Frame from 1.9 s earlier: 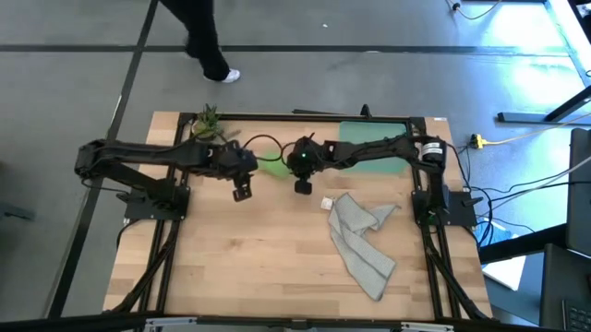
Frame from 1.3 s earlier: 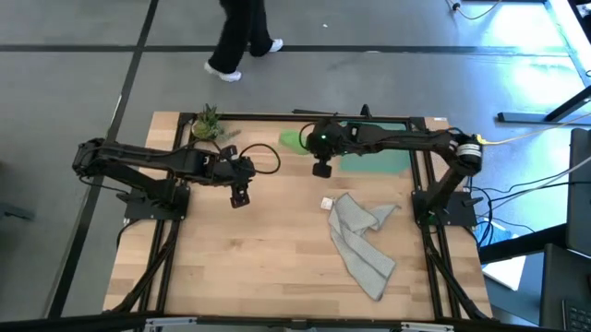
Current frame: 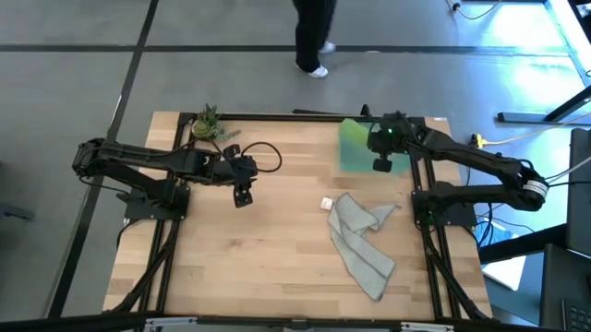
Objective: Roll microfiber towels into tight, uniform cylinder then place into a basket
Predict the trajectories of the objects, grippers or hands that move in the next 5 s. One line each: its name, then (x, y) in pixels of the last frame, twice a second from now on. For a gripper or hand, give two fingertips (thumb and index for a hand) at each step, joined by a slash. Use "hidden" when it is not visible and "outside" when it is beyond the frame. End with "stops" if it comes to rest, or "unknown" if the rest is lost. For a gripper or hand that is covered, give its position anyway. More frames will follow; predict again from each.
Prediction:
rolled green towel: (358, 135) (366, 145) (366, 155) stops
human hand: outside (343, 13)/(348, 21) (422, 10)/(425, 17) (436, 36)/(437, 45) (428, 64)/(427, 75) (397, 58)/(398, 69) (380, 42)/(380, 53) outside outside outside outside
robot's right gripper: (371, 142)/(371, 140) (377, 149)/(377, 147) (375, 158)/(375, 156) (375, 159)/(374, 158) (375, 164)/(374, 162) (374, 163)/(372, 160) (374, 165)/(371, 156) (374, 162)/(371, 153) (376, 162)/(373, 153) (378, 158)/(375, 150) (371, 150)/(369, 142)

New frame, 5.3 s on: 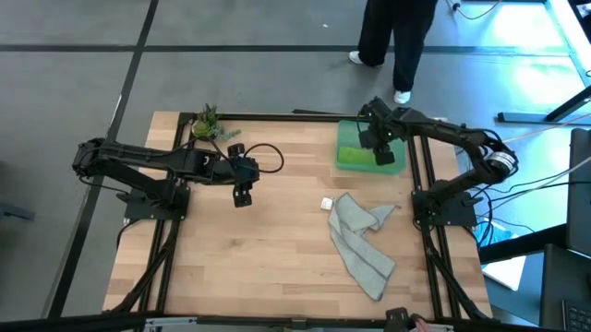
gray microfiber towel: (361, 243) (361, 243) (361, 243) (359, 241) (346, 234) stops
robot's left gripper: (258, 173)/(259, 179) (258, 173)/(259, 179) (259, 178)/(259, 184) (259, 190)/(259, 196) (258, 194)/(259, 200) (270, 193)/(271, 199) (299, 188)/(300, 193) (311, 184)/(312, 189) (314, 180)/(315, 185) (309, 184)/(311, 189) (305, 188)/(305, 188)
robot's right gripper: (371, 149)/(370, 140) (365, 179)/(362, 170) (352, 212)/(348, 204) (335, 217)/(331, 208) (314, 203)/(311, 194) (320, 193)/(318, 182) (331, 202)/(328, 192) (334, 203)/(331, 192) stops

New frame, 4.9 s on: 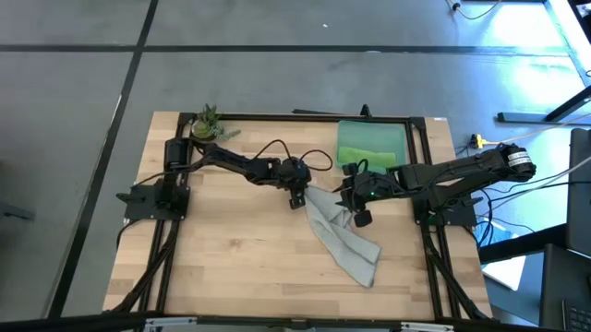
gray microfiber towel: (343, 232) (341, 231) (334, 226) (334, 226) (334, 226) (334, 226) (333, 224) (321, 202) (295, 154) (291, 139) (286, 124)
robot's left gripper: (305, 188)/(305, 188) (301, 185)/(301, 185) (288, 181)/(288, 181) (287, 184)/(287, 184) (288, 188)/(288, 188) (288, 188)/(288, 188) (288, 188)/(288, 188) (277, 177)/(277, 177) (249, 140)/(249, 140) (234, 103)/(234, 103) (243, 95)/(243, 95)
robot's right gripper: (336, 203)/(333, 192) (334, 203)/(332, 193) (342, 219)/(339, 209) (347, 199)/(350, 190) (359, 194)/(366, 189) (362, 197)/(368, 191) (357, 187)/(357, 187) (337, 170)/(337, 170) (329, 133)/(329, 133) (332, 101)/(332, 101) (328, 90)/(328, 90)

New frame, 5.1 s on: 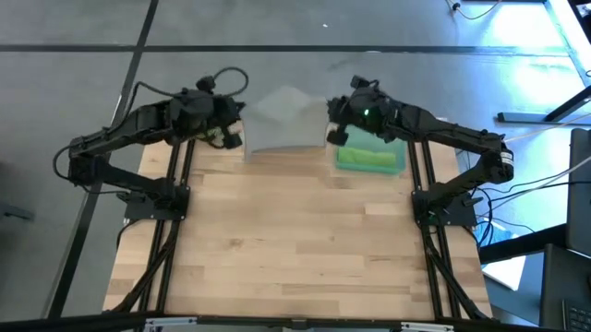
gray microfiber towel: (285, 121) (288, 164) (287, 192) (287, 199) (288, 191) (289, 183) (289, 183) (288, 183) stops
robot's left gripper: (244, 103)/(244, 103) (244, 153)/(244, 153) (246, 209)/(246, 209) (248, 224)/(248, 224) (246, 190)/(246, 190) (244, 169)/(244, 169) (243, 161)/(245, 162) (240, 155)/(245, 158) (240, 161)/(244, 164) (249, 176)/(252, 180) (247, 193)/(250, 197)
robot's right gripper: (327, 101)/(327, 101) (335, 151)/(335, 150) (338, 207)/(338, 207) (335, 220)/(335, 220) (330, 180)/(330, 180) (329, 160)/(329, 160) (328, 160)/(329, 158) (325, 163)/(329, 154) (323, 166)/(328, 155) (320, 201)/(321, 190) (320, 200)/(323, 189)

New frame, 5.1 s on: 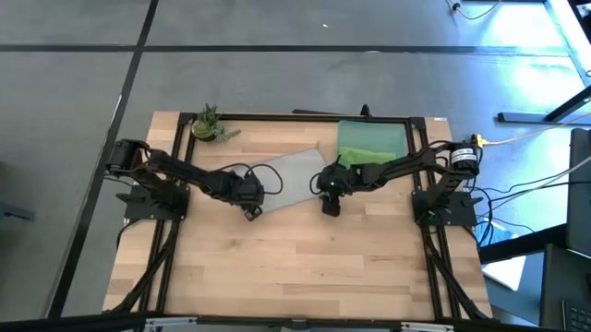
gray microfiber towel: (284, 181) (282, 185) (281, 189) (280, 192) (280, 196) stops
robot's left gripper: (247, 197)/(250, 202) (259, 204)/(261, 209) (241, 188)/(245, 192) (245, 209)/(248, 213) (256, 224)/(258, 228) (252, 211)/(254, 216) (258, 225)/(260, 230) (260, 222)/(262, 227) stops
robot's right gripper: (320, 197)/(323, 186) (318, 190)/(321, 179) (314, 204)/(315, 193) (313, 193)/(316, 182) (310, 181)/(313, 169) (302, 203)/(302, 191) (304, 189)/(307, 178) (309, 202)/(307, 189) (315, 237)/(306, 227) (311, 243)/(302, 233) (305, 239)/(300, 233)

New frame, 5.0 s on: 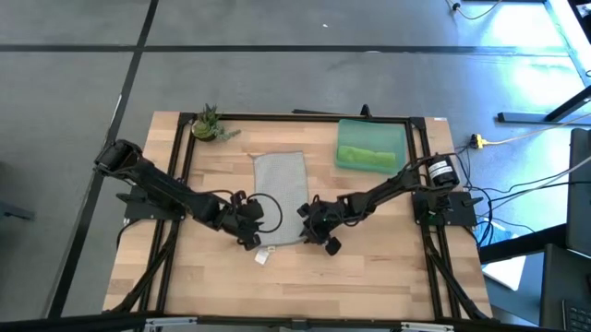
gray microfiber towel: (282, 199) (278, 187) (274, 175) (275, 168) (276, 165) (276, 164) (276, 164) (276, 171) (274, 187) (272, 204) (272, 214)
robot's left gripper: (262, 218)/(264, 223) (260, 223)/(261, 229) (258, 221)/(260, 226) (258, 220)/(260, 225) (259, 219)/(260, 225) (259, 215)/(261, 221) (262, 185)/(265, 190) (263, 188)/(266, 192) (261, 213)/(262, 218) (248, 231)/(249, 236) (248, 237)/(248, 243)
robot's right gripper: (305, 239)/(300, 233) (293, 218)/(292, 217) (283, 175)/(283, 174) (287, 155)/(287, 155) (288, 150)/(288, 149) (289, 148)/(293, 140) (298, 169)/(300, 156) (307, 182)/(308, 170) (306, 200)/(306, 187) (308, 210)/(307, 196) (305, 221)/(302, 207)

